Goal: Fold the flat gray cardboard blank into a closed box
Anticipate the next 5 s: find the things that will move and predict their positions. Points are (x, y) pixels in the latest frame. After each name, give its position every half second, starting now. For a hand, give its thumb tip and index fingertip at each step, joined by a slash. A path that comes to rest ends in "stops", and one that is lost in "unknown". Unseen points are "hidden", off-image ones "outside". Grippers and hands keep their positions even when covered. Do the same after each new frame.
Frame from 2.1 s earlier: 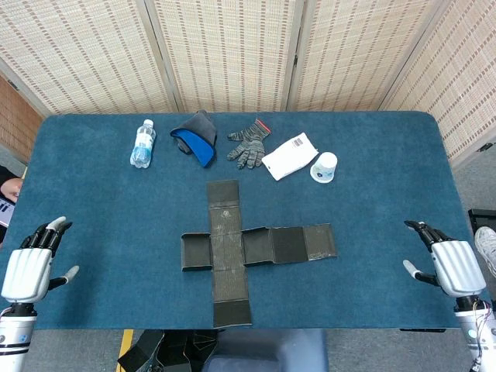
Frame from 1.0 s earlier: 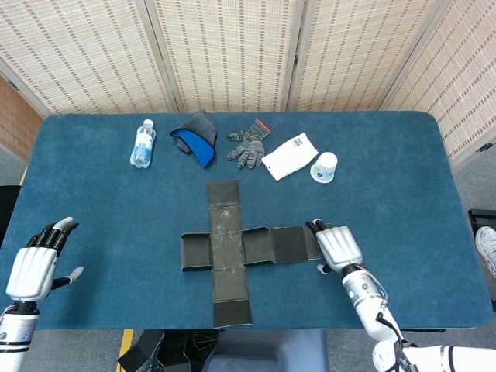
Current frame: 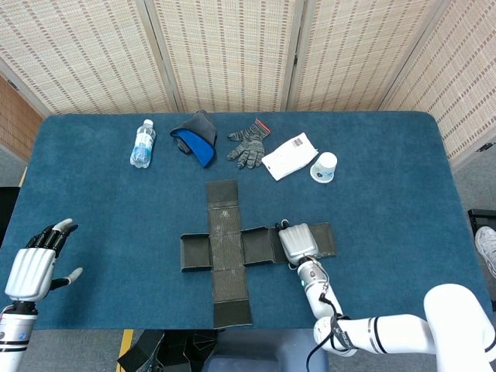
gray cardboard box blank: (246, 249) (246, 249) (245, 249) (242, 248) (241, 247) (240, 247) (238, 247) (236, 246) (233, 246) (229, 246) (224, 246)
left robot hand: (81, 269)/(72, 220) (80, 270)/(70, 220) (79, 270)/(69, 220) (83, 264)/(74, 214) (103, 245)/(105, 195) (138, 245)/(150, 199) (151, 249)/(165, 205) (162, 253)/(176, 208) (173, 257)/(186, 209) (177, 259)/(195, 206) (192, 259)/(198, 207)
right robot hand: (290, 265)/(283, 221) (288, 264)/(280, 222) (286, 263)/(278, 221) (284, 262)/(276, 220) (282, 260)/(274, 218) (282, 260)/(273, 217) (279, 259)/(271, 217) (277, 259)/(268, 215) (270, 258)/(262, 215) (263, 253)/(249, 211) (246, 244)/(231, 209)

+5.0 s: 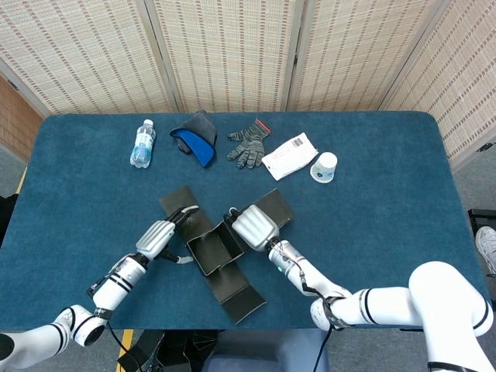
gray cardboard box blank: (224, 246) (221, 244) (220, 242) (221, 239) (221, 238) (221, 239) (221, 239) (220, 239) (212, 232) (198, 220) (187, 208)
left robot hand: (192, 259)/(198, 207) (193, 261)/(198, 209) (195, 263)/(200, 211) (198, 265)/(203, 213) (200, 266)/(205, 216) (201, 266)/(205, 217) (201, 266)/(205, 221) (201, 265)/(204, 223) (192, 261)/(192, 221) (176, 253)/(172, 214) (165, 241)/(158, 204)
right robot hand: (246, 244)/(231, 209) (234, 243)/(216, 211) (228, 242)/(211, 210) (225, 240)/(207, 208) (223, 239)/(206, 207) (225, 239)/(208, 206) (226, 239)/(208, 207) (227, 238)/(208, 205) (237, 235)/(210, 196) (260, 242)/(237, 198) (277, 246)/(259, 198)

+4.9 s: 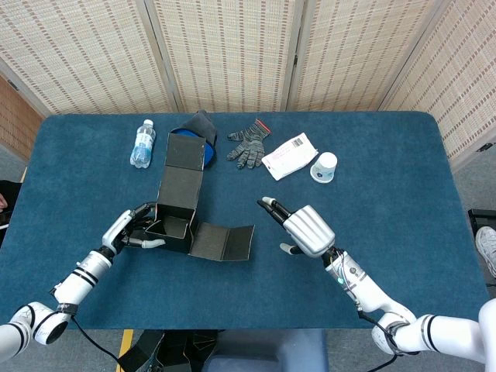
gray cardboard box blank: (186, 208) (189, 205) (191, 207) (195, 210) (197, 215) (198, 218) stops
left robot hand: (164, 242)/(157, 204) (169, 240)/(162, 203) (173, 242)/(167, 205) (177, 247)/(173, 208) (184, 252)/(181, 212) (189, 256)/(188, 215) (192, 258)/(191, 217) (193, 259)/(192, 218) stops
right robot hand: (281, 246)/(263, 198) (260, 249)/(245, 198) (246, 243)/(233, 192) (235, 239)/(222, 189) (229, 242)/(210, 198) (225, 247)/(201, 211) (223, 252)/(200, 223) (224, 256)/(199, 228) (224, 257)/(199, 231) stops

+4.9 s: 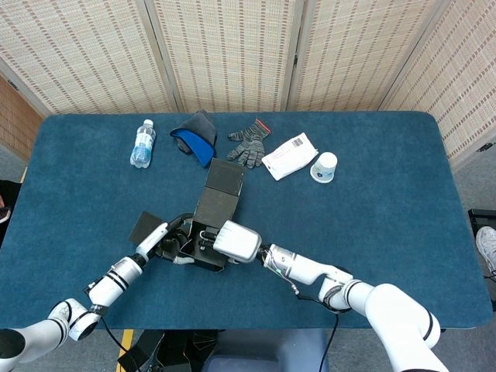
gray cardboard box blank: (199, 220) (204, 222) (211, 222) (218, 223) (222, 222) (224, 220) (219, 222) stops
left robot hand: (194, 260)/(195, 215) (193, 262)/(197, 219) (193, 262)/(199, 221) (193, 261)/(200, 221) (194, 261)/(201, 222) (195, 261)/(200, 222) (194, 261)/(198, 222) (192, 259)/(195, 220) (190, 257)/(191, 218) (186, 257)/(182, 211) (168, 250)/(156, 201)
right robot hand: (226, 259)/(201, 233) (227, 260)/(202, 236) (228, 262)/(206, 240) (229, 264)/(211, 246) (231, 264)/(215, 247) (232, 263)/(217, 246) (233, 259)/(212, 238) (234, 258)/(214, 235) (250, 247)/(233, 219) (279, 262)/(267, 234) (280, 281)/(269, 241)

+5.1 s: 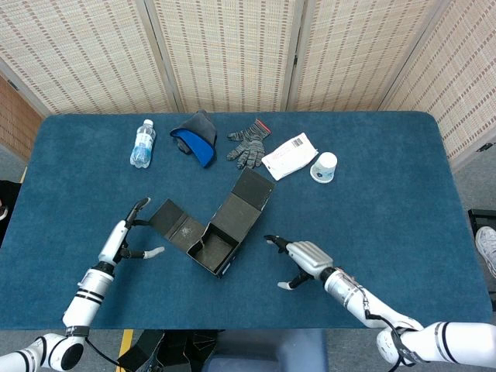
gray cardboard box blank: (219, 222) (216, 221) (206, 218) (201, 215) (201, 212) (201, 212) (201, 212) (201, 212) (206, 201) (229, 188) (224, 191)
left robot hand: (164, 249)/(150, 198) (151, 244)/(134, 194) (145, 243)/(126, 192) (144, 243)/(126, 193) (147, 243)/(129, 193) (142, 243)/(124, 192) (138, 242)/(120, 191) (136, 242)/(117, 191) (125, 236)/(101, 184) (122, 227)/(97, 175) (148, 225)/(130, 168)
right robot hand: (278, 284)/(267, 241) (254, 280)/(251, 233) (241, 263)/(241, 218) (244, 256)/(242, 210) (247, 262)/(249, 215) (234, 266)/(238, 220) (228, 261)/(233, 218) (224, 259)/(233, 218) (226, 250)/(237, 209) (246, 238)/(265, 201) (244, 242)/(262, 205)

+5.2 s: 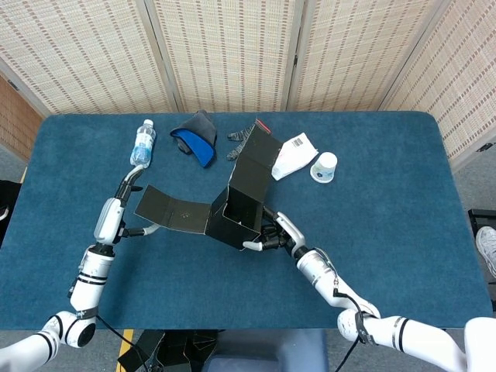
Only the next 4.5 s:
gray cardboard box blank: (222, 192) (215, 198) (213, 205) (213, 209) (212, 211) (212, 211) (212, 211) (212, 213) (211, 215) (210, 217)
left robot hand: (159, 225)/(143, 166) (161, 230)/(148, 166) (169, 233)/(156, 171) (178, 234)/(164, 176) (185, 238)/(178, 186) (190, 242)/(194, 204) (193, 243)/(203, 221) (195, 245)/(206, 228) (196, 248)/(207, 233) (198, 252)/(208, 239)
right robot hand: (243, 244)/(260, 207) (238, 249)/(254, 210) (231, 257)/(244, 217) (225, 261)/(236, 221) (224, 263)/(233, 222) (223, 264)/(231, 224) (223, 265)/(231, 224) (225, 265)/(231, 225) (226, 266)/(230, 226) (228, 268)/(229, 226)

